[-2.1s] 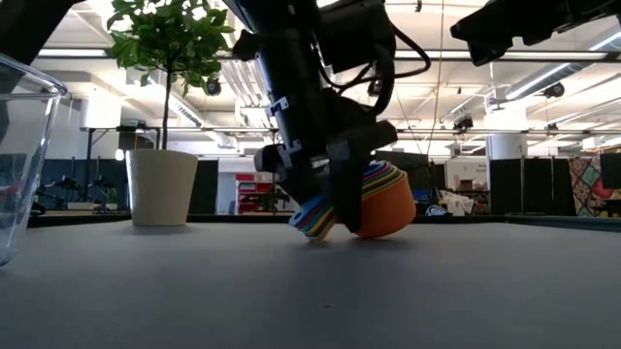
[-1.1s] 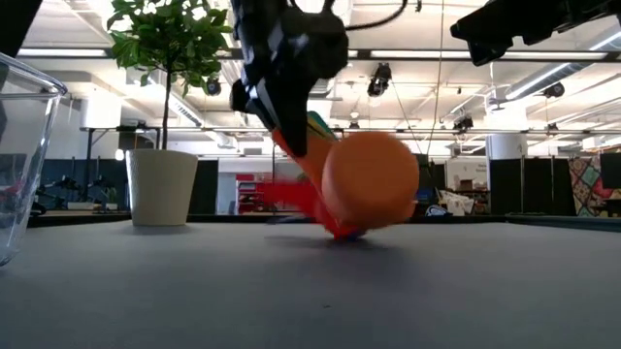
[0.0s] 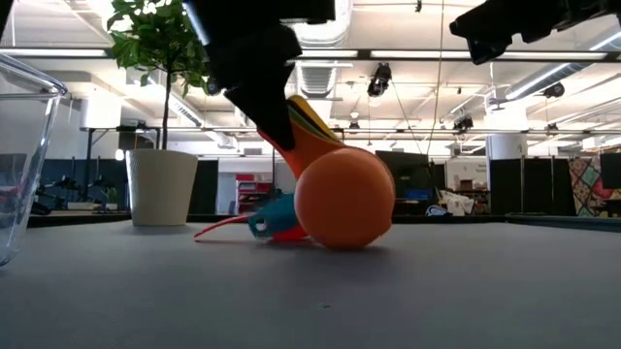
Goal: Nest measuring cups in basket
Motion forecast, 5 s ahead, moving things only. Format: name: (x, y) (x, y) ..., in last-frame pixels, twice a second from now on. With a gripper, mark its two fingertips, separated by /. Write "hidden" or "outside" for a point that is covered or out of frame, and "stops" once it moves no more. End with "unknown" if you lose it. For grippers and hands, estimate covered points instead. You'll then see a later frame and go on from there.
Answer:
orange measuring cup with nested cups: (337, 188) (346, 186) (360, 186) (360, 197) (346, 214) stops
teal measuring cup: (294, 209) (311, 205) (332, 194) (348, 160) (350, 161) (344, 161) (344, 161) (344, 161) (343, 160) stops
robot's left gripper: (288, 145)/(289, 146) (287, 144)/(288, 145) (284, 150)/(285, 155) (265, 178)/(264, 194) (256, 164)/(248, 194) (232, 102)/(229, 121) (223, 109)/(221, 112) (219, 152)/(211, 161) (231, 168)/(224, 178) (240, 182)/(235, 192) (247, 184)/(243, 194)
robot's right gripper: (456, 23)/(453, 26) (454, 17)/(451, 21) (454, 17)/(451, 21) (454, 18)/(450, 21) (454, 18)/(451, 21) (444, 53)/(440, 55) (478, 78)/(473, 81) (463, 160)/(463, 160) (409, 200)/(409, 200) (364, 168)/(364, 168) (362, 148)/(361, 148)

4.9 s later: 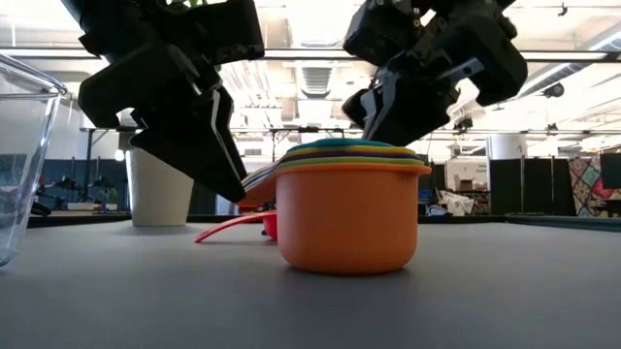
red measuring cup: (272, 224) (272, 224) (272, 224) (272, 224) (272, 224) (272, 224) (272, 224) (271, 218) (267, 188) (277, 110) (328, 74)
robot's left gripper: (247, 183)/(243, 193) (247, 184)/(244, 194) (250, 184)/(248, 193) (254, 182)/(253, 192) (221, 176)/(216, 185) (231, 197)/(235, 198) (242, 214)/(250, 219) (241, 240)/(244, 243) (232, 230)/(233, 234) (227, 136)/(220, 127) (265, 114)/(243, 104)
robot's right gripper: (355, 162)/(355, 162) (390, 154)/(390, 154) (354, 205)/(354, 205) (305, 211)/(305, 211) (355, 177)/(355, 177) (392, 119)/(392, 119) (401, 127)/(401, 127) (401, 127)/(401, 127) (402, 129)/(402, 129) (403, 129)/(403, 129) (401, 113)/(401, 113)

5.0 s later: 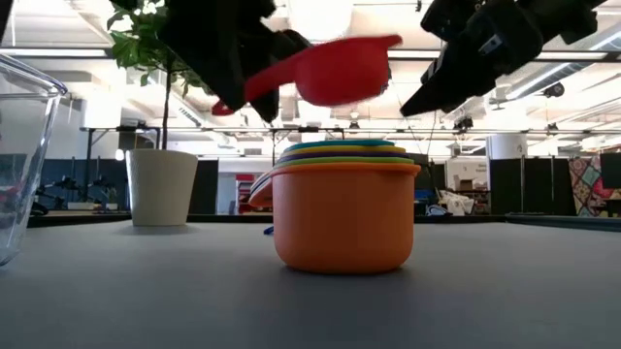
orange measuring cup with nested cups: (342, 215) (342, 215) (331, 196) (334, 203) (337, 209) (340, 216) (340, 216) (340, 216) (340, 216) (340, 216) (334, 206)
teal measuring cup: (336, 160) (336, 160) (322, 149) (326, 152) (330, 155) (334, 158) (334, 158) (334, 158) (334, 158) (334, 158) (324, 152)
red measuring cup: (328, 74) (341, 118) (321, 141) (324, 144) (326, 147) (329, 150) (329, 150) (329, 150) (329, 150) (329, 150) (317, 146)
blue measuring cup: (294, 231) (294, 231) hidden hidden hidden (294, 231) (292, 231) (297, 211) (310, 163) (324, 114) (321, 128)
robot's left gripper: (265, 114)/(243, 104) (281, 145)/(255, 137) (286, 164)/(252, 163) (290, 162)/(252, 163) (311, 180)/(293, 184) (309, 210)/(294, 218) (307, 228)/(296, 236) (297, 222)/(290, 226) (276, 145)/(262, 146) (298, 125)/(273, 131) (309, 143)/(274, 151)
robot's right gripper: (401, 113)/(401, 113) (409, 93)/(409, 93) (414, 104)/(414, 104) (414, 105)/(414, 105) (415, 106)/(415, 106) (416, 107)/(416, 107) (415, 106)/(415, 106) (415, 106)/(415, 106) (428, 93)/(428, 93) (427, 91)/(427, 91) (426, 98)/(426, 98)

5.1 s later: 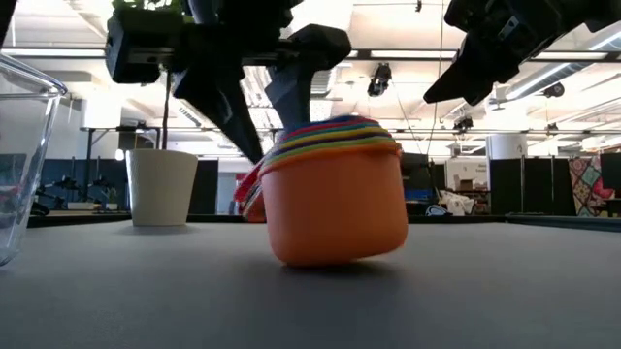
orange measuring cup with nested cups: (333, 204) (345, 212) (347, 214) (351, 212) (366, 203) (354, 199) (307, 105) (220, 14) (124, 6) hidden hidden
teal measuring cup: (321, 150) (337, 159) (341, 161) (344, 160) (358, 157) (348, 157) (321, 90) hidden hidden hidden hidden
red measuring cup: (314, 145) (329, 153) (332, 154) (338, 154) (355, 151) (346, 151) (320, 84) hidden hidden hidden hidden
blue measuring cup: (319, 134) (347, 142) (352, 143) (354, 143) (357, 144) (349, 146) hidden hidden hidden hidden hidden
robot's left gripper: (302, 148)/(263, 156) (300, 132)/(243, 129) (301, 179)/(243, 176) (306, 209)/(258, 210) (288, 216)/(270, 217) (284, 208)/(269, 210) (251, 117)/(236, 113) (174, 22)/(154, 7) outside outside outside
robot's right gripper: (426, 98)/(426, 98) (426, 98)/(426, 98) (425, 98)/(425, 98) (427, 101)/(427, 101) (431, 110)/(431, 110) (429, 108)/(429, 108) (429, 107)/(429, 107) (423, 99)/(423, 99) (415, 85)/(415, 85) (402, 63)/(402, 63) (402, 65)/(402, 65)

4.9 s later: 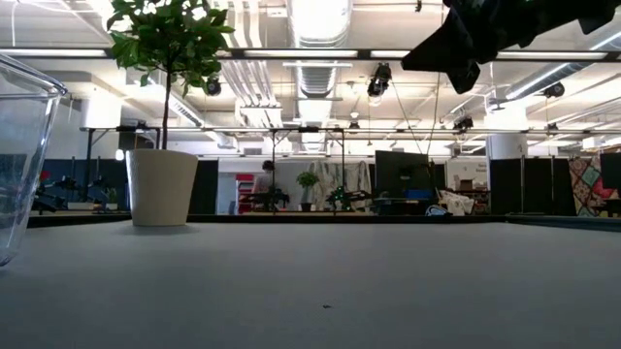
orange measuring cup with nested cups: hidden hidden hidden hidden hidden hidden (84, 9) (139, 33) (173, 76) (200, 143) (226, 192)
teal measuring cup: hidden hidden hidden hidden hidden hidden hidden hidden (148, 50) (184, 111) (212, 158)
red measuring cup: hidden hidden hidden hidden hidden (61, 26) (138, 43) (180, 69) (204, 107) (225, 146) (241, 164)
robot's left gripper: outside outside outside outside outside outside (57, 17)/(56, 17) (114, 46)/(114, 46) (141, 85)/(141, 85) (170, 124)/(170, 124) (196, 173)/(196, 173)
robot's right gripper: (402, 64)/(402, 64) (402, 65)/(402, 65) (402, 65)/(402, 65) (402, 65)/(402, 65) (402, 65)/(402, 65) (402, 66)/(402, 66) (404, 72)/(404, 72) (357, 48)/(357, 48) (294, 17)/(291, 34) (272, 45)/(270, 67) (281, 57)/(279, 77)

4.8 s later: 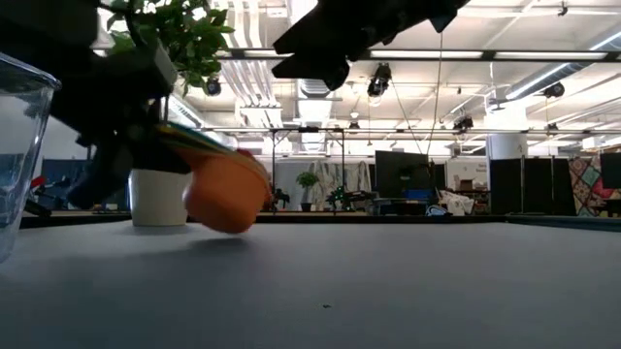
orange measuring cup with nested cups: (222, 191) (232, 194) (217, 212) stops
teal measuring cup: (211, 154) (214, 163) (212, 181) stops
clear container: (19, 150) (19, 150) (19, 150) (19, 150) (19, 150) (20, 150) (23, 150) (38, 144) (45, 146) (51, 146) (51, 146)
robot's left gripper: (189, 163)/(189, 164) (186, 191)/(184, 197) (182, 177)/(169, 197) (152, 104)/(134, 110) (75, 23)/outside outside outside outside outside outside outside
robot's right gripper: (276, 50)/(275, 71) (285, 62)/(282, 82) (285, 63)/(283, 83) (291, 65)/(287, 85) (299, 67)/(293, 89) (315, 59)/(303, 84) (322, 63)/(309, 88) (335, 51)/(315, 78) (350, 42)/(324, 72) stops

